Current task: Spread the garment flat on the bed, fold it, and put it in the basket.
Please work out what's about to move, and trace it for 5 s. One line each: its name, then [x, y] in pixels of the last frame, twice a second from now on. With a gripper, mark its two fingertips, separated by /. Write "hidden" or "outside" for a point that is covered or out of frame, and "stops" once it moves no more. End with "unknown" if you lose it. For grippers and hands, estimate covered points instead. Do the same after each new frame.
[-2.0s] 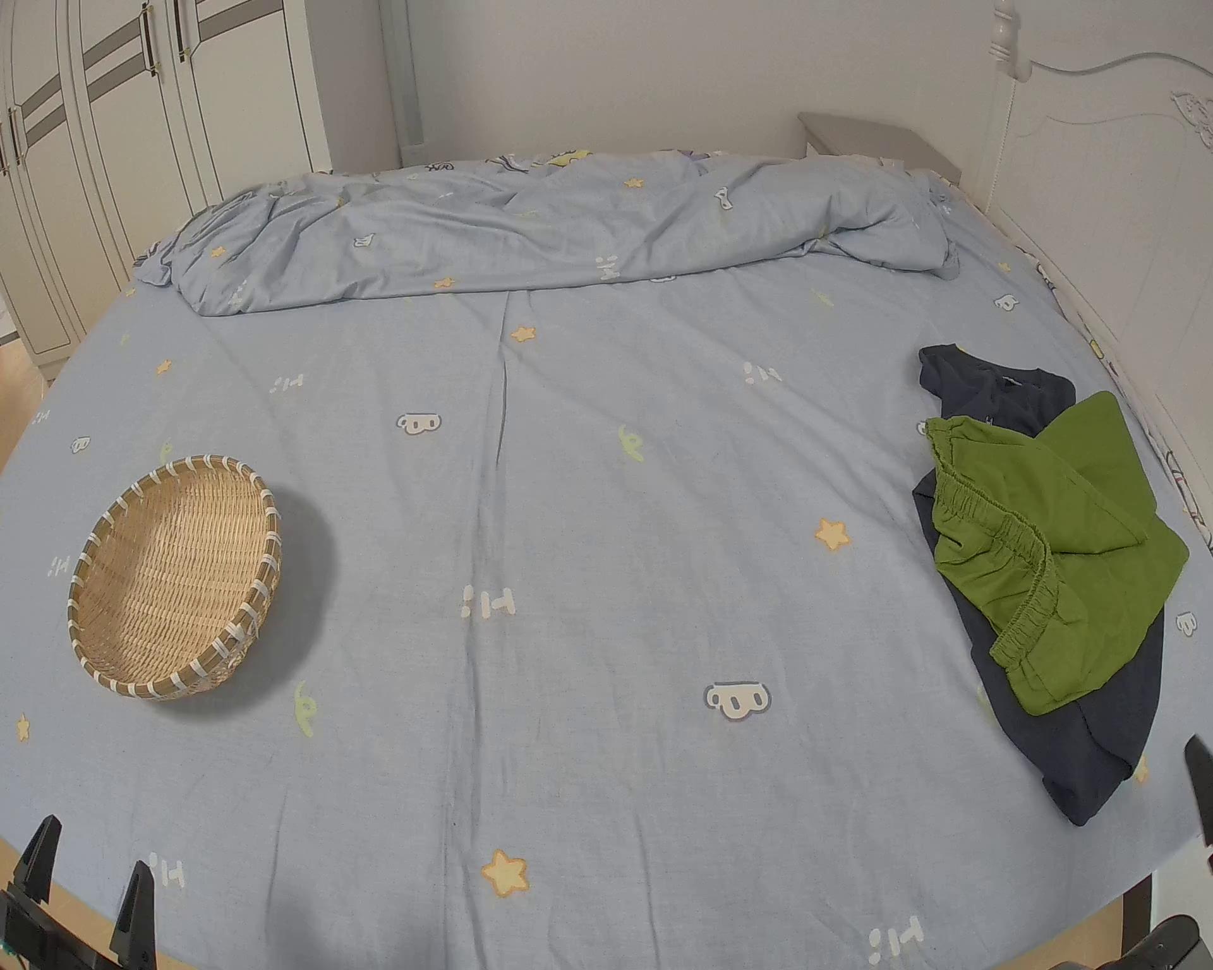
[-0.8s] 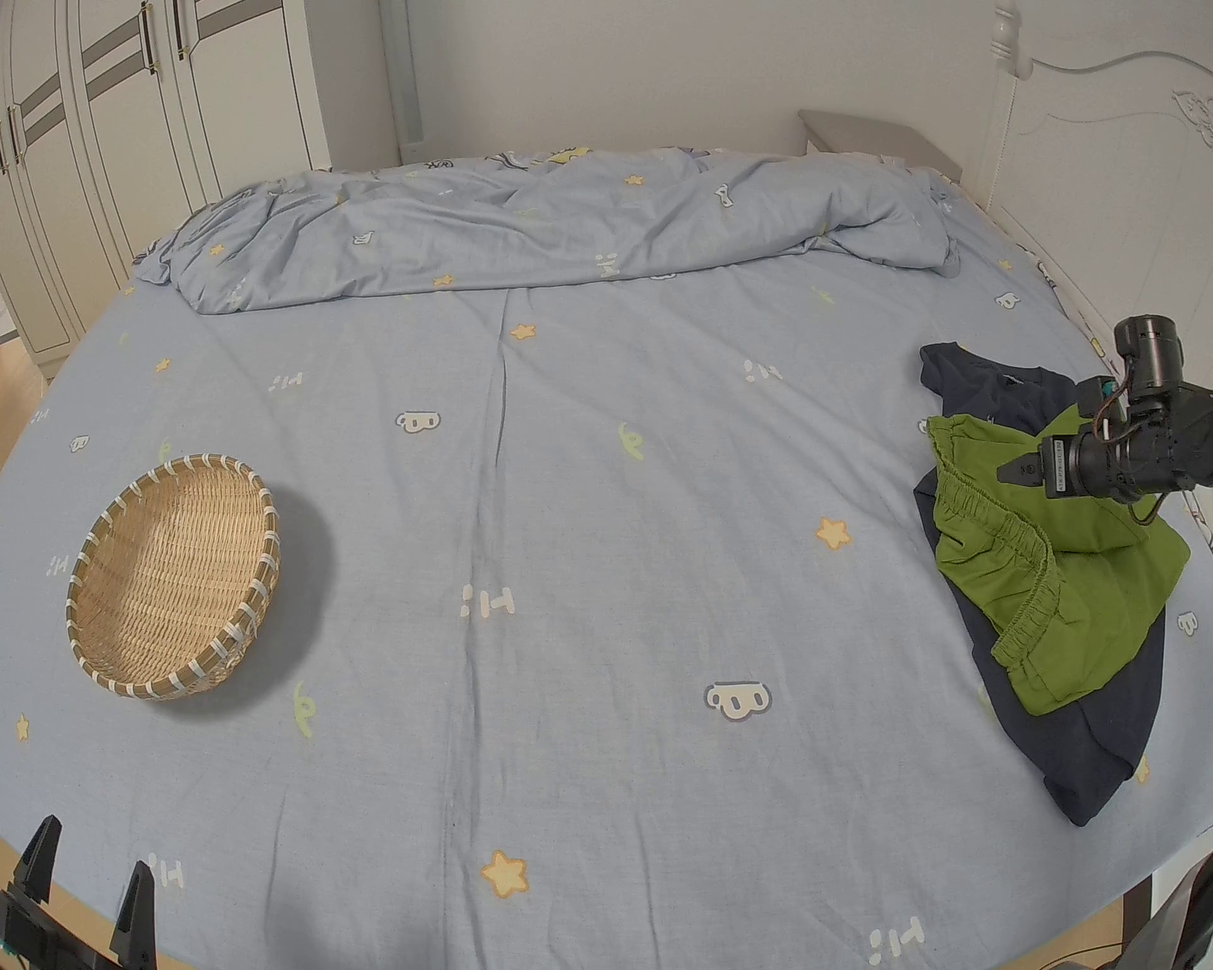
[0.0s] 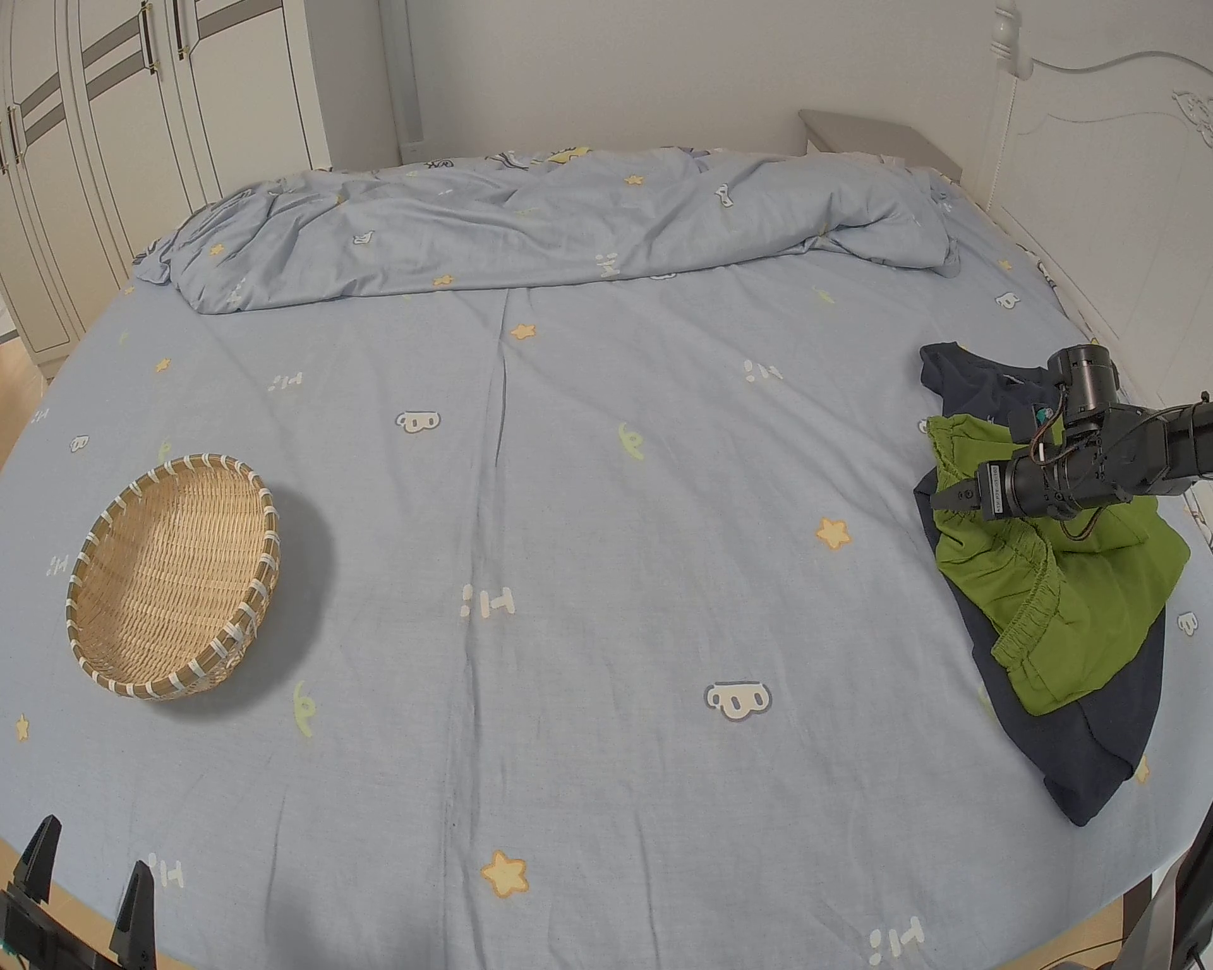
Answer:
green drawstring shorts: [1054, 546] [1056, 546] [1063, 549] [1018, 597] [892, 626] [766, 655] [679, 695] stops
robot's left gripper: [56, 814]/[143, 861] [56, 814]/[143, 861] [56, 814]/[143, 861] [56, 814]/[143, 861] [56, 814]/[143, 861] [56, 814]/[143, 861] [56, 814]/[143, 861] [56, 814]/[144, 862] [22, 783]/[87, 831] [126, 791]/[148, 853] [321, 794]/[380, 818]
robot's right gripper: [934, 502]/[994, 497] [968, 494]/[975, 494] [967, 480]/[975, 483] [867, 551]/[877, 553] [613, 489]/[627, 491] [515, 442]/[530, 448] [439, 545]/[562, 567] [618, 561]/[719, 582] [789, 588]/[869, 606] [864, 575]/[934, 597] [912, 563]/[977, 586]

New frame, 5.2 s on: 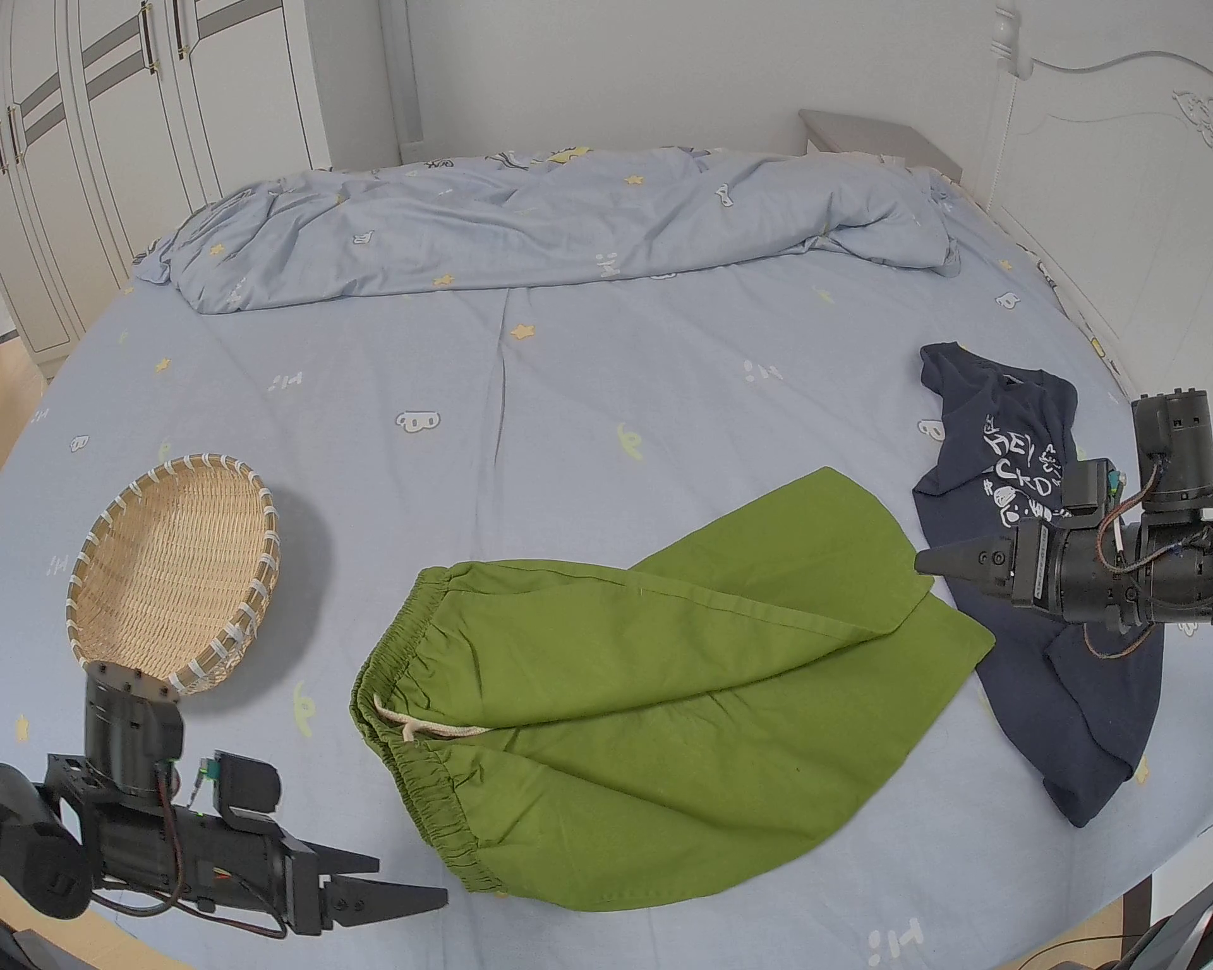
green drawstring shorts: [679, 695] [679, 695] [679, 695] [679, 700] [679, 705] [678, 707] [669, 709] [640, 696] [620, 701] stops
robot's left gripper: [375, 854]/[439, 890] [430, 818]/[506, 851] [486, 831]/[563, 876] [477, 878]/[553, 933] [497, 890]/[574, 948] [511, 899]/[572, 939] [496, 890]/[505, 895] [353, 844]/[360, 846] [334, 831]/[342, 831] [339, 819]/[346, 818] [337, 817]/[344, 817]
robot's right gripper: [919, 564]/[983, 586] [922, 568]/[985, 590] [917, 588]/[982, 600] [916, 594]/[981, 605] [916, 593]/[981, 604] [917, 592]/[982, 603] [920, 590]/[984, 602] [953, 590]/[1001, 620] [933, 680]/[972, 707] [896, 713]/[936, 733] [875, 722]/[913, 740]

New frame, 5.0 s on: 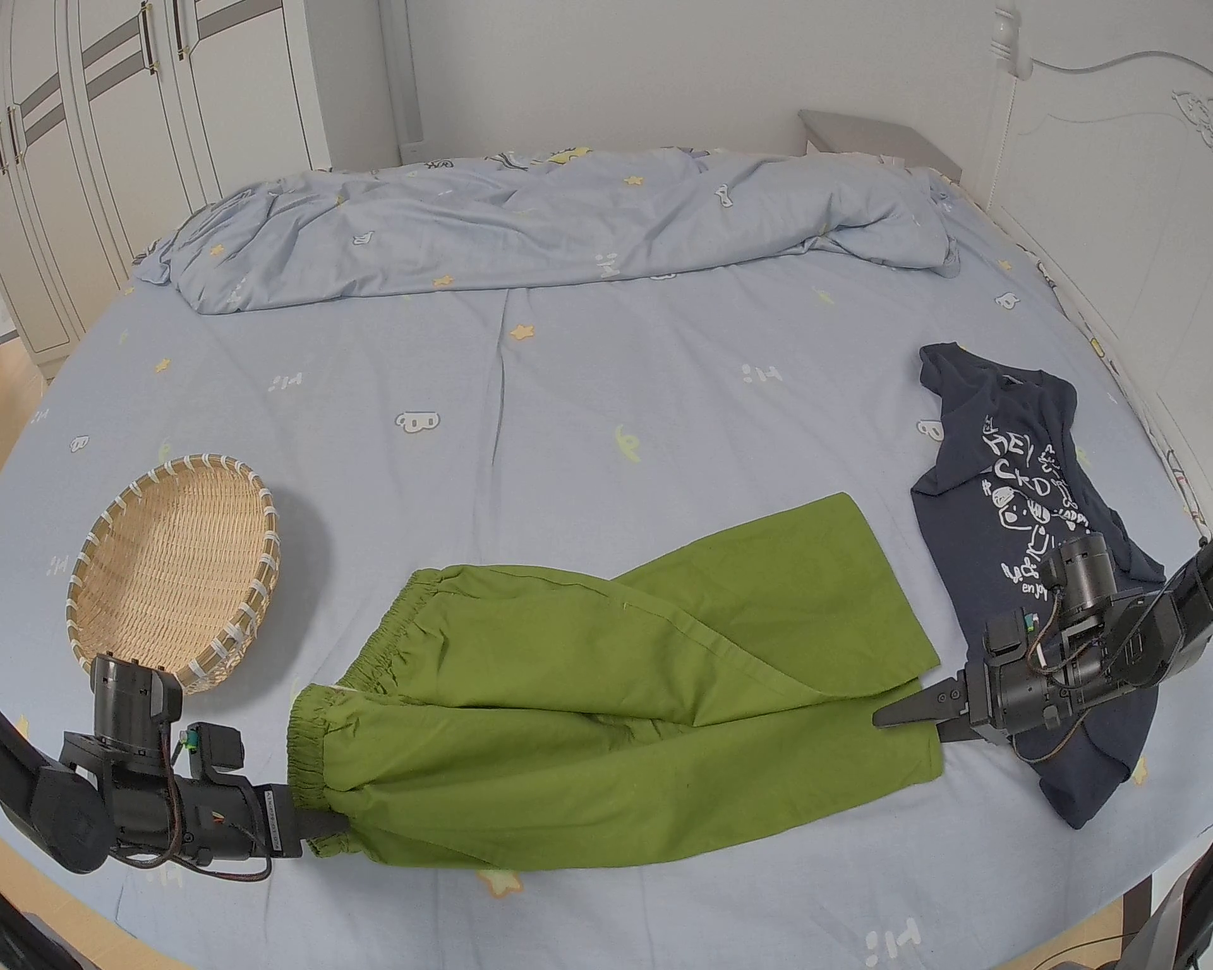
green drawstring shorts: [620, 699] [620, 699] [620, 695] [620, 692] [628, 713] [632, 736] [631, 758] stops
robot's left gripper: [337, 817]/[344, 817] [335, 816]/[343, 816] [333, 813]/[341, 812] [331, 812]/[339, 811] [321, 842]/[328, 841] [315, 877]/[323, 878] [318, 896]/[326, 898] [320, 897]/[329, 899] [283, 884]/[354, 897] [237, 762]/[297, 768] [269, 549]/[325, 524]
robot's right gripper: [875, 722]/[913, 740] [869, 737]/[902, 757] [887, 742]/[910, 767] [911, 756]/[913, 758] [931, 763]/[933, 765] [943, 820]/[948, 820] [936, 857]/[941, 857] [928, 872]/[941, 871] [911, 872]/[955, 869] [945, 772]/[990, 765] [940, 603]/[991, 599]

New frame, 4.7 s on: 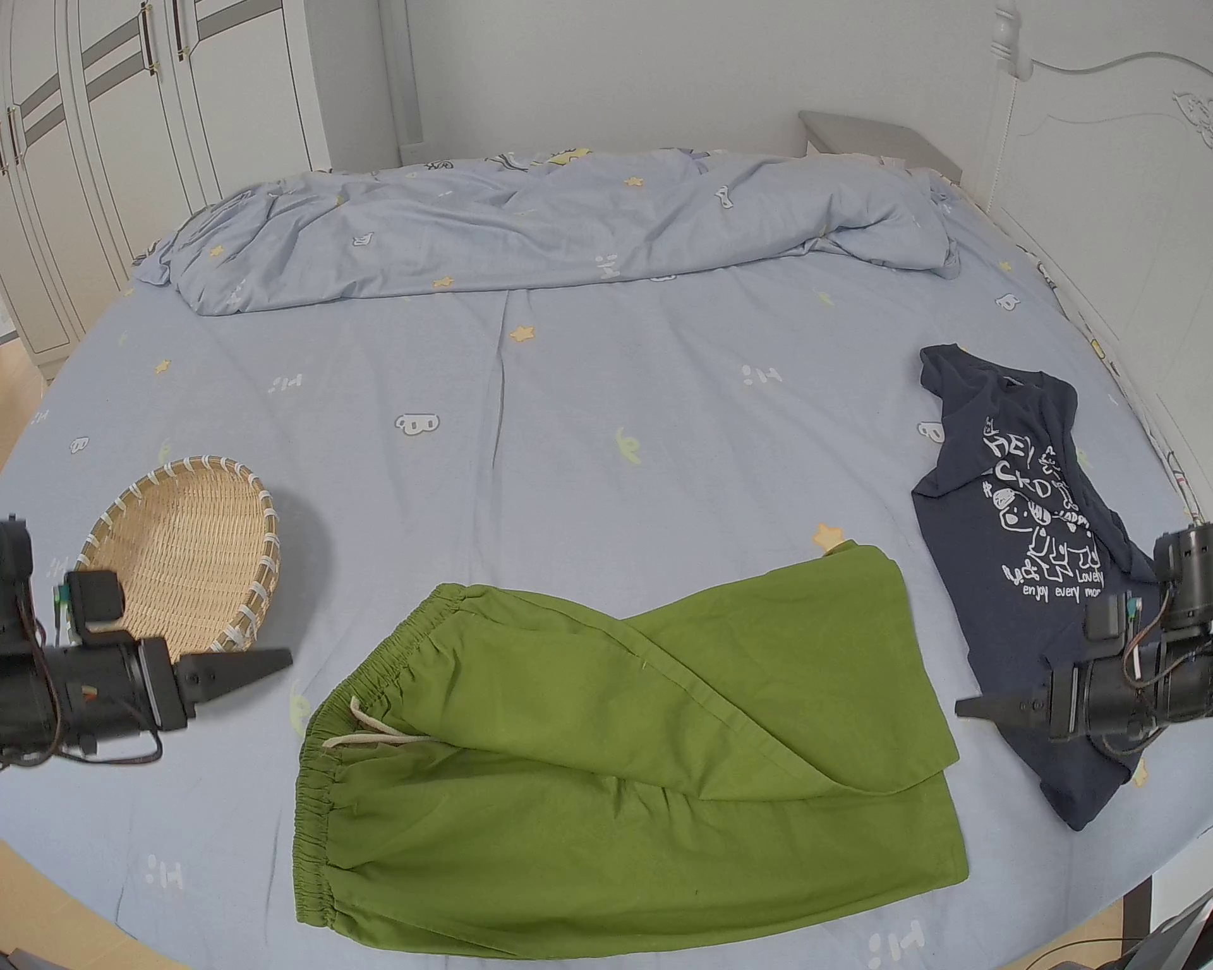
green drawstring shorts: [635, 763] [635, 763] [635, 763] [635, 763] [635, 763] [631, 758] [621, 747] [613, 735] stops
robot's left gripper: [230, 660]/[286, 653] [290, 539]/[345, 511] [397, 547]/[457, 530] [426, 592]/[489, 590] [425, 603]/[489, 601] [440, 595]/[446, 595] [383, 514]/[389, 513] [363, 499]/[368, 498] [351, 499]/[356, 497] stops
robot's right gripper: [960, 707]/[1007, 700] [912, 582]/[965, 582] [914, 572]/[968, 573] [901, 590]/[955, 588] [899, 593]/[954, 590] [895, 601]/[949, 597] [903, 595]/[958, 596] [913, 607]/[966, 612] [905, 637]/[957, 635] [885, 651]/[933, 644] [880, 657]/[925, 648]

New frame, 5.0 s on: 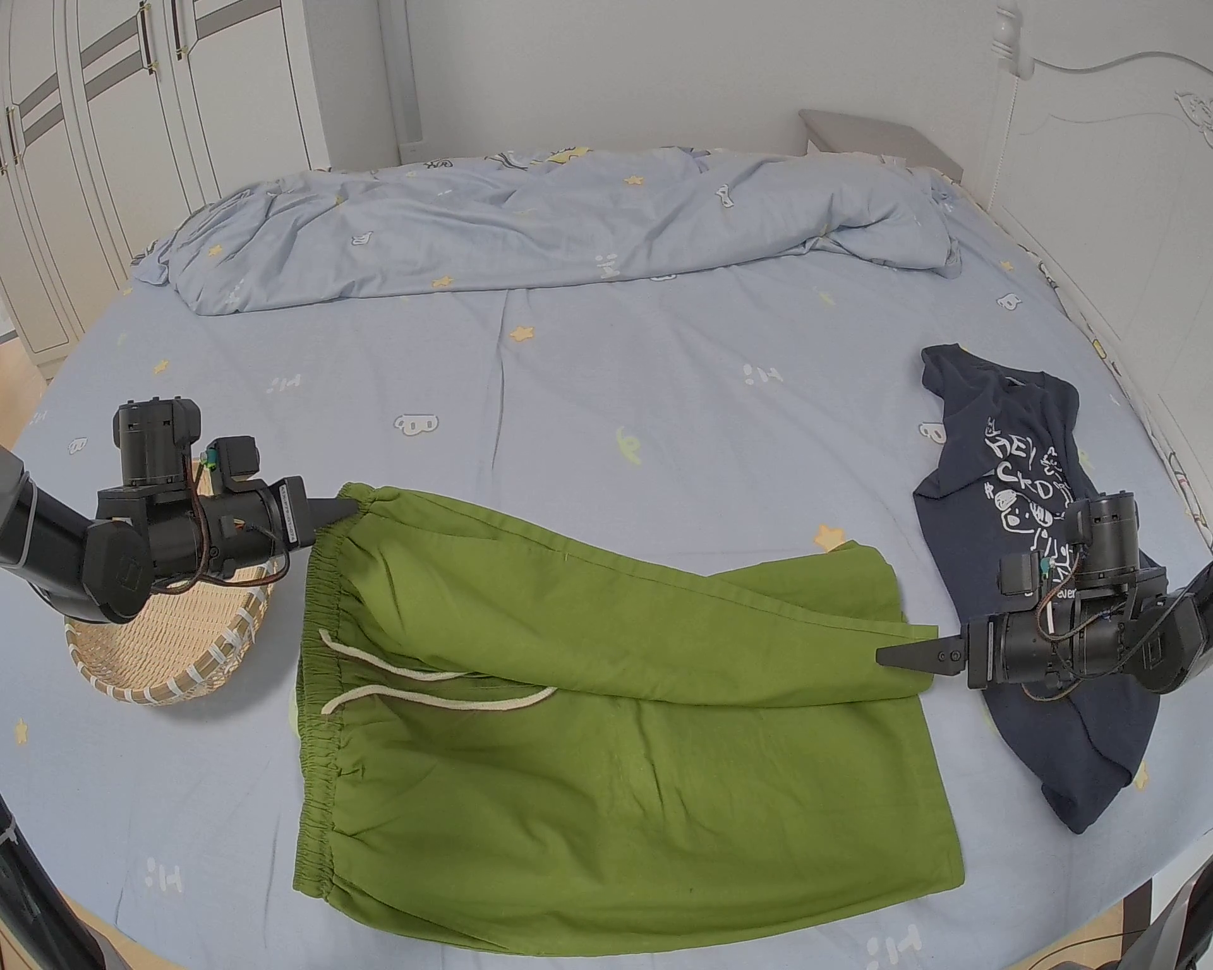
green drawstring shorts: [610, 731] [613, 727] [619, 715] [631, 692] [641, 686] [636, 678] [630, 670] [623, 664] [623, 671] [624, 680] [624, 683]
robot's left gripper: [347, 503]/[352, 502] [348, 506]/[354, 504] [334, 500]/[340, 498] [328, 495]/[333, 493] [328, 498]/[333, 496] [327, 495]/[332, 493] [319, 492]/[325, 490] [317, 475]/[322, 473] [321, 475]/[326, 473] [320, 475]/[355, 462] [320, 470]/[377, 449]
robot's right gripper: [880, 657]/[925, 648] [916, 640]/[919, 640] [931, 606]/[934, 605] [1001, 524]/[1004, 523] [1013, 497]/[1015, 496] [912, 406]/[916, 407] [861, 369]/[866, 369] [848, 370]/[853, 370] [834, 387]/[839, 387] [829, 399]/[834, 399] [794, 407]/[866, 408]

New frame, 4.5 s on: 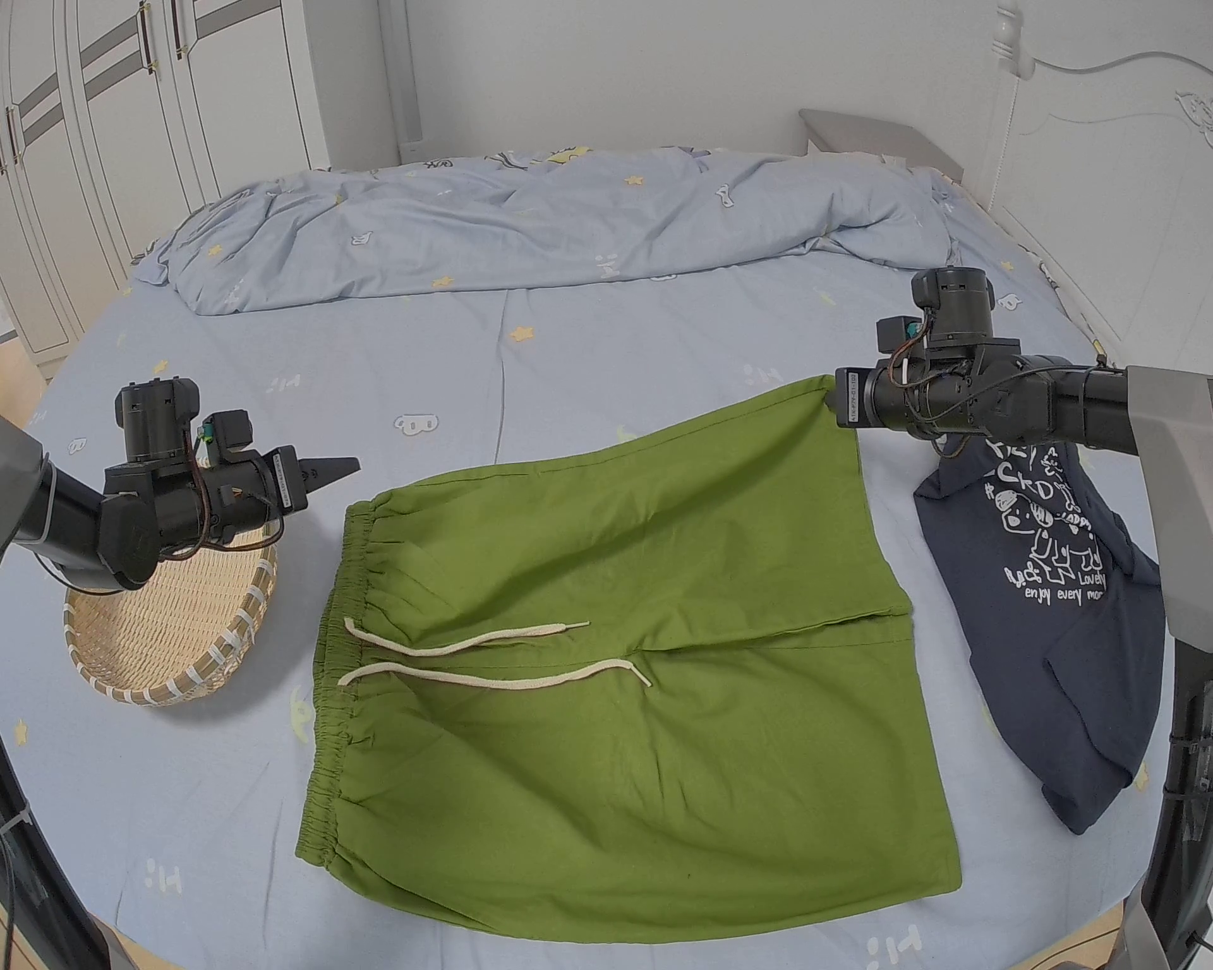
robot's left gripper: [320, 475]/[355, 462] [320, 470]/[377, 449] [311, 504]/[368, 478] [317, 733]/[369, 718] [283, 813]/[339, 816] [312, 856]/[371, 859] [307, 855]/[365, 856] [326, 854]/[380, 854] [326, 849]/[376, 842] [317, 842]/[365, 833] [319, 843]/[366, 835]
robot's right gripper: [829, 399]/[834, 399] [794, 407]/[866, 408] [848, 431]/[919, 450] [906, 531]/[968, 560] [931, 565]/[989, 592] stops

